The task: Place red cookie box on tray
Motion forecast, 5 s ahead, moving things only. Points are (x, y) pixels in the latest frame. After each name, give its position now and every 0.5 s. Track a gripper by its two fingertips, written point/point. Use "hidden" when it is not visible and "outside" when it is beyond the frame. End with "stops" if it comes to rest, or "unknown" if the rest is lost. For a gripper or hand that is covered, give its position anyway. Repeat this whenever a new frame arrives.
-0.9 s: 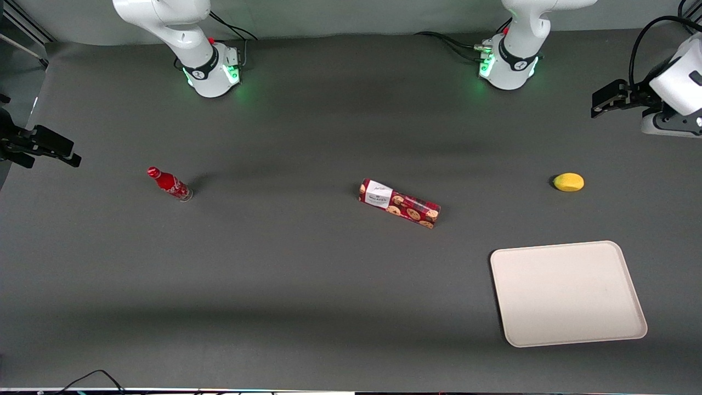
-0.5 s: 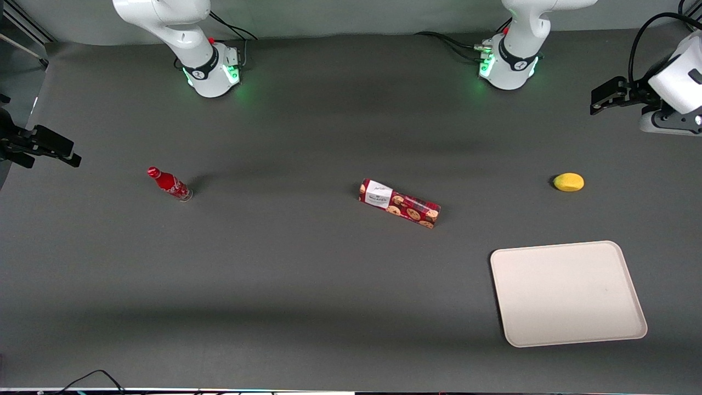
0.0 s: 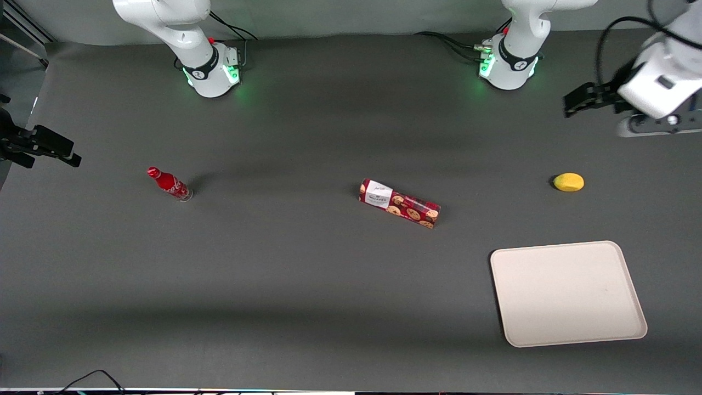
red cookie box: (399, 204) (399, 204) (399, 204) (400, 204) (401, 205) (440, 194) (502, 176) (618, 175) (650, 235) (642, 266) (632, 281)
gripper: (566, 114)/(612, 110) (465, 169)/(496, 148) (411, 210)/(428, 183) (402, 213)/(416, 188) (405, 210)/(408, 204) (428, 216)/(430, 212) (506, 188)/(510, 184) (613, 184)/(619, 181) (661, 249)/(668, 249) (630, 289)/(635, 289) (627, 290)/(647, 290)

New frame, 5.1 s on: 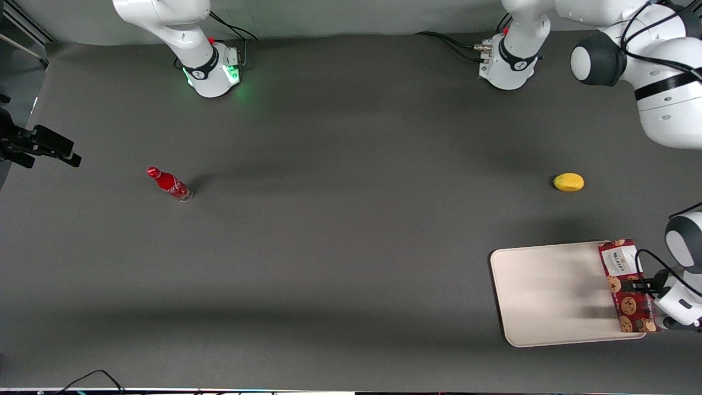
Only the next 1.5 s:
gripper: (626, 287)/(653, 287) (667, 252)/outside (682, 160)/outside (603, 109)/(649, 109)

